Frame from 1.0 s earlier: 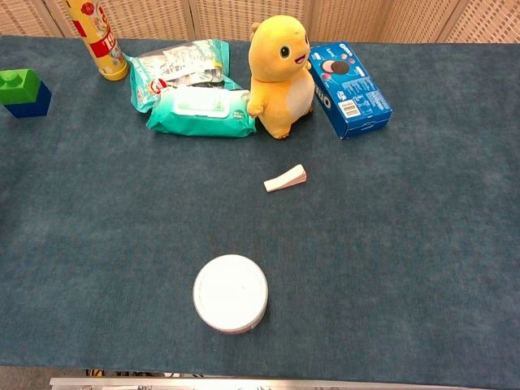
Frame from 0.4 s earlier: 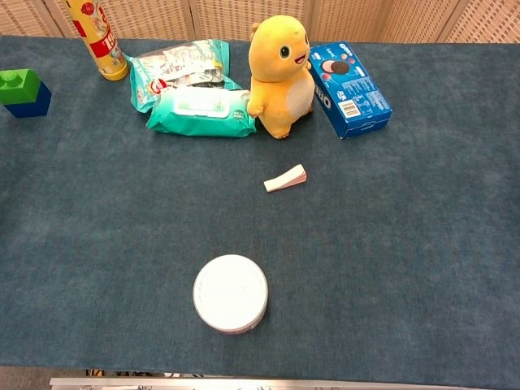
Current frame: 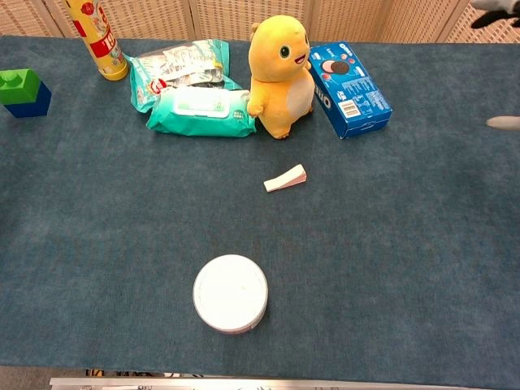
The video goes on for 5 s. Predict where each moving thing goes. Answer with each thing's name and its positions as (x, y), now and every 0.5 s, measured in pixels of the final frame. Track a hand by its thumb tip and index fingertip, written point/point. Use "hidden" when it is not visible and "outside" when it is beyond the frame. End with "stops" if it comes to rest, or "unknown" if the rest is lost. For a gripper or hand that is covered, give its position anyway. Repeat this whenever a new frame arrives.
right robot hand: (487, 123)/(472, 3) (376, 108)/(344, 3) (300, 83)/(277, 0) (257, 73)/(243, 4) (224, 76)/(217, 13) (236, 81)/(225, 19) (232, 71)/(223, 7) (245, 74)/(236, 11) (245, 72)/(235, 8) (244, 79)/(235, 17) (243, 77)/(235, 16)

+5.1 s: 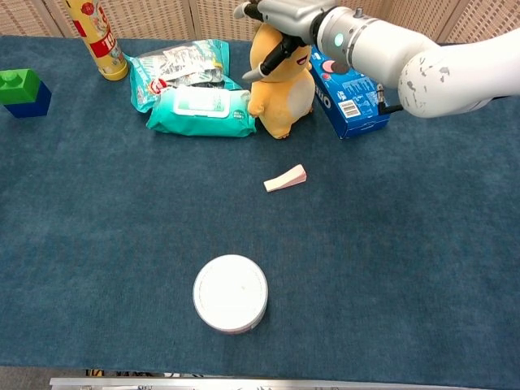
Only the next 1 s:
right robot hand: (243, 77)/(235, 15) (247, 67)/(238, 0) (369, 67)/(357, 0)

